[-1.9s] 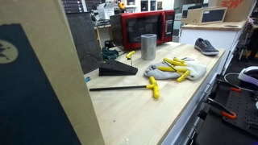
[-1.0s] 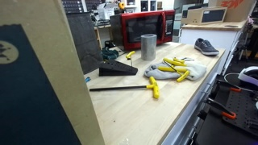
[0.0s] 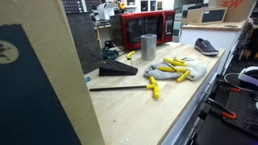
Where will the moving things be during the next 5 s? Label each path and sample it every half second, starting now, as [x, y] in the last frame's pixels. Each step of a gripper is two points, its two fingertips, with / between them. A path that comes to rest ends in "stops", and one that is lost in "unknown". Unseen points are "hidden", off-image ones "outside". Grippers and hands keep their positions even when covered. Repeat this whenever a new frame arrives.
gripper: outside outside outside outside outside [199, 10]/[201, 8] [184, 17]/[184, 17] [182, 22]/[183, 23] [181, 28]/[181, 30] [181, 42]/[180, 46] [187, 51]/[186, 55]

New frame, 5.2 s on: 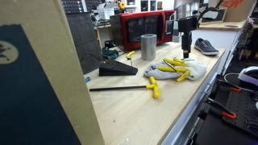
yellow T-handle hex key: [182, 60] [182, 60] [182, 60] [182, 60] [181, 59] [181, 57] [180, 53] [174, 41] [167, 25] [163, 16] [157, 15]
gripper: [188, 53]/[186, 57] [186, 54]/[183, 59] [184, 55]/[181, 60] [180, 59]/[178, 62] [179, 60]/[178, 62] [179, 60]/[179, 61] [179, 53]/[179, 54] [175, 40]/[174, 41] [167, 23]/[165, 22] [162, 11]/[161, 9] [156, 10]/[155, 7]

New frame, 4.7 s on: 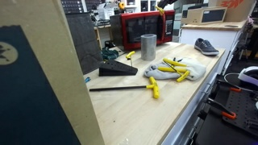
yellow T-handle hex key: [161, 13] [155, 16] [150, 20] [147, 26] [146, 31] [147, 35] [147, 39] [149, 39] stops
gripper: [161, 9]/[159, 7] [154, 11]/[153, 9] [148, 14]/[147, 12] [144, 21]/[143, 19] [147, 29]/[145, 27] [148, 33]/[146, 31] [152, 36]/[148, 31] [157, 32]/[151, 24] [164, 23]/[159, 17] [167, 19]/[165, 15] [169, 19]/[171, 17]

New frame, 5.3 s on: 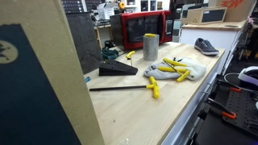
gripper: [172, 20]/[177, 20] [178, 28]/[185, 28] [182, 29]/[189, 29] [184, 25]/[189, 25] [194, 22]/[198, 21] [198, 20]/[201, 18] [196, 20]/[198, 18] [180, 22]/[180, 22] [165, 25]/[163, 26] [154, 28]/[148, 30] [152, 31]/[145, 33]

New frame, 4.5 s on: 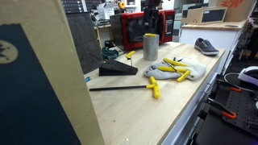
yellow T-handle hex key: [150, 39] [150, 39] [150, 39] [150, 39] [151, 36] [149, 23] [146, 14] [140, 15] [136, 22] [130, 30] [123, 34]
gripper: [153, 28]/[147, 30] [152, 31]/[145, 33] [153, 33]/[148, 35] [151, 35]/[150, 35] [153, 32]/[151, 33] [152, 18]/[151, 18] [148, 8]/[146, 7] [143, 8]/[141, 7] [138, 17]/[136, 16] [131, 25]/[129, 25] [125, 28]/[123, 27]

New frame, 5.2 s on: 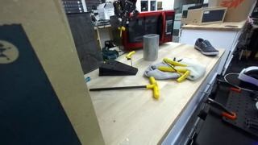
yellow T-handle hex key: [121, 34] [125, 30] [127, 28] [121, 33] [121, 40] [121, 48] [124, 53] [127, 54] stops
gripper: [123, 28]/[121, 27] [126, 24]/[124, 23] [129, 22]/[127, 21] [123, 26]/[120, 25] [122, 34]/[119, 33] [122, 41]/[120, 41] [124, 47]/[122, 47] [128, 48]/[125, 48] stops

